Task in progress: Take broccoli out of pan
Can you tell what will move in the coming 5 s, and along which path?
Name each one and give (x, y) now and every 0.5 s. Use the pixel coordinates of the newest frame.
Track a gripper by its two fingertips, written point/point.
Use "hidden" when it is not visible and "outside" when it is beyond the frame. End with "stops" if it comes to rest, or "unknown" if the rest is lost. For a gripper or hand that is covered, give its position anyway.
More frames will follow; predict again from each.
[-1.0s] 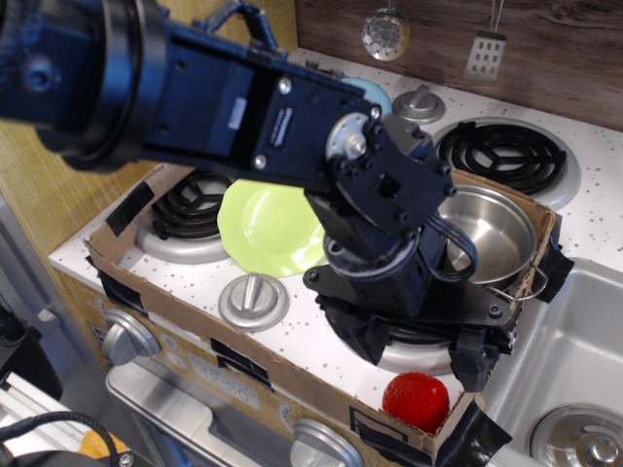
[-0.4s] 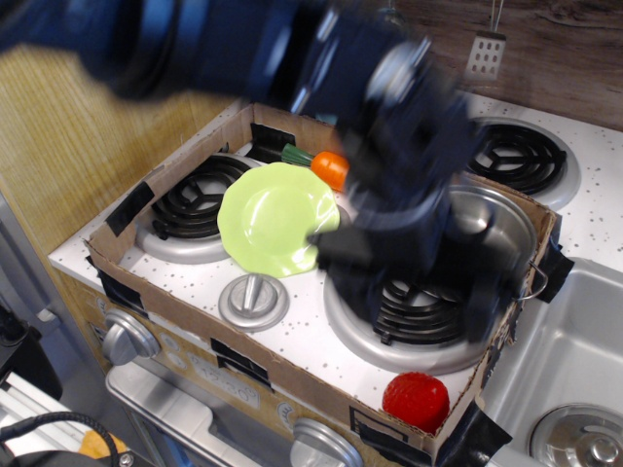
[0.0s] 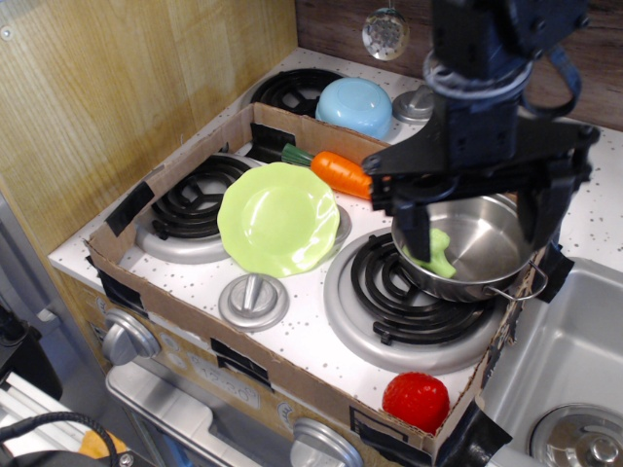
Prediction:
green toy broccoli: (429, 251) (429, 251) (429, 251) (429, 251) (429, 251) (427, 257) (447, 256) (454, 247) (452, 206) (363, 137) (270, 136)
silver metal pan: (465, 243) (465, 243) (465, 243) (465, 243) (465, 243) (452, 243) stops
black robot gripper: (419, 259)/(537, 245) (421, 232)/(516, 209) (417, 230)/(505, 216) (424, 219)/(509, 216) (408, 234)/(493, 233) (397, 257)/(481, 257) (410, 266)/(496, 264) (420, 262)/(482, 260) (415, 217)/(479, 221) (331, 147)/(390, 153) (244, 142)/(292, 149)

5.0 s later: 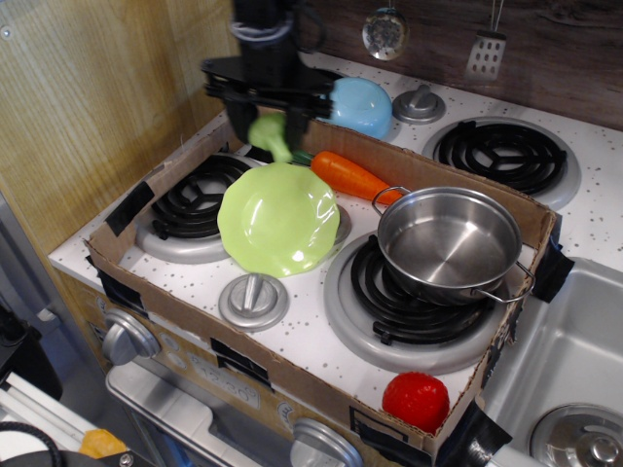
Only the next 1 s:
green toy broccoli: (270, 136) (268, 134) (259, 146)
black robot gripper: (244, 142)/(292, 149) (243, 132)/(285, 144) (229, 129)/(267, 147)

